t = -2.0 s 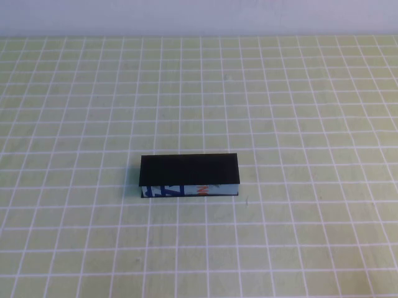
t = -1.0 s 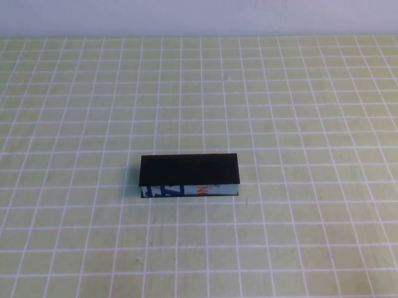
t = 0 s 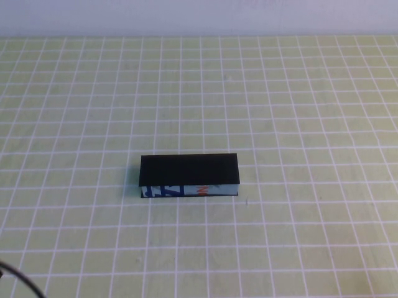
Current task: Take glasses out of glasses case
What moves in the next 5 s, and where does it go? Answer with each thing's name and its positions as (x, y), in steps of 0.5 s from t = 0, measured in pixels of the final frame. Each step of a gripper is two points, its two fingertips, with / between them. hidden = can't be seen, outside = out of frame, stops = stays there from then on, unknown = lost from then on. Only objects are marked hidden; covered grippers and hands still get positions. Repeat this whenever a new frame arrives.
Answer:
robot's left gripper: outside (68, 132)/(68, 132) (142, 108)/(142, 108) (177, 134)/(177, 134) (175, 155)/(175, 155) (174, 155)/(174, 155) (175, 157)/(175, 157) stops
robot's right gripper: outside outside outside outside outside outside (334, 167)/(334, 167) (207, 199)/(208, 195) (191, 194)/(195, 175) (190, 196)/(192, 177) (195, 195)/(199, 177)

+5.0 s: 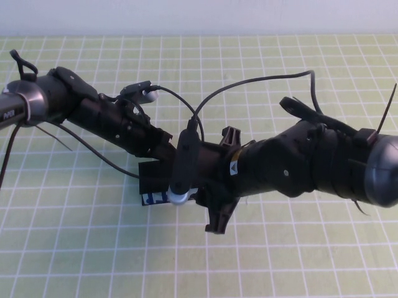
black glasses case with printed sides: (189, 179) (189, 180) (188, 179) (188, 177) (188, 176) (190, 173) (195, 170) (195, 170) (196, 171) (196, 171) (198, 162)
black-framed glasses: hidden hidden hidden hidden (190, 177) (193, 172) (199, 171) stops
robot's left gripper: (176, 158)/(176, 158) (178, 159)/(178, 159) (178, 159)/(178, 159) (177, 157)/(177, 157) (152, 99)/(152, 99) (148, 166)/(148, 166) (163, 173)/(163, 173) (163, 163)/(163, 163) stops
robot's right gripper: (195, 195)/(199, 177) (190, 192)/(192, 174) (187, 191)/(189, 174) (187, 178)/(187, 174) (185, 166)/(185, 165) (190, 155)/(191, 154) (193, 152)/(193, 151) (193, 152)/(193, 151) (190, 144)/(196, 132) (199, 184)/(200, 183) (224, 139)/(224, 139)

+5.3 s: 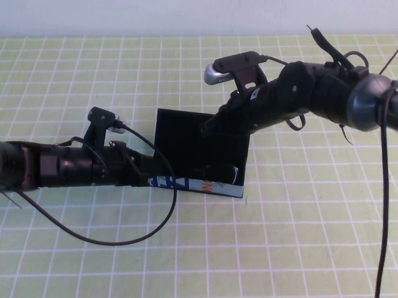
black glasses case with printed sides: (200, 155) (198, 166) (198, 166) (200, 161) stops
robot's left gripper: (167, 166)/(167, 166) (168, 169)/(168, 169) (168, 169)/(168, 169) (159, 149)/(159, 149) (154, 153)/(154, 153) stops
robot's right gripper: (218, 128)/(218, 128) (214, 143)/(214, 143) (199, 139)/(199, 139) (181, 167)/(182, 166) (188, 171)/(192, 160) (192, 182)/(195, 172) (193, 183)/(199, 165) (194, 179)/(200, 163) (189, 171)/(194, 155) (193, 176)/(198, 160) (194, 179)/(199, 164)

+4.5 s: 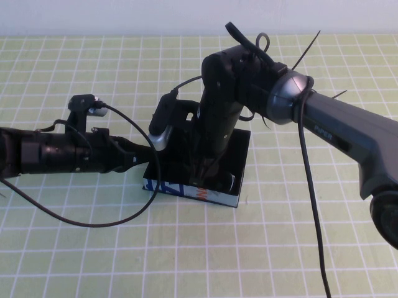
black-framed glasses: (197, 177) (198, 173) (199, 169) (201, 166) (201, 116) (277, 135) (327, 164) (313, 180) (310, 184) stops
robot's left gripper: (153, 154)/(153, 154) (153, 155)/(153, 155) (153, 155)/(153, 155) (153, 155)/(153, 155) (136, 124)/(136, 124) (132, 108)/(132, 108) (135, 121)/(135, 121) (133, 129)/(133, 129) (105, 91)/(105, 91) (19, 130)/(19, 130) outside
robot's right gripper: (193, 176)/(198, 160) (194, 179)/(199, 164) (194, 175)/(196, 169) (195, 172)/(195, 171) (190, 119)/(191, 118) (317, 91)/(320, 90) (316, 161)/(318, 161) (301, 174)/(319, 177) (345, 174)/(347, 174) outside outside

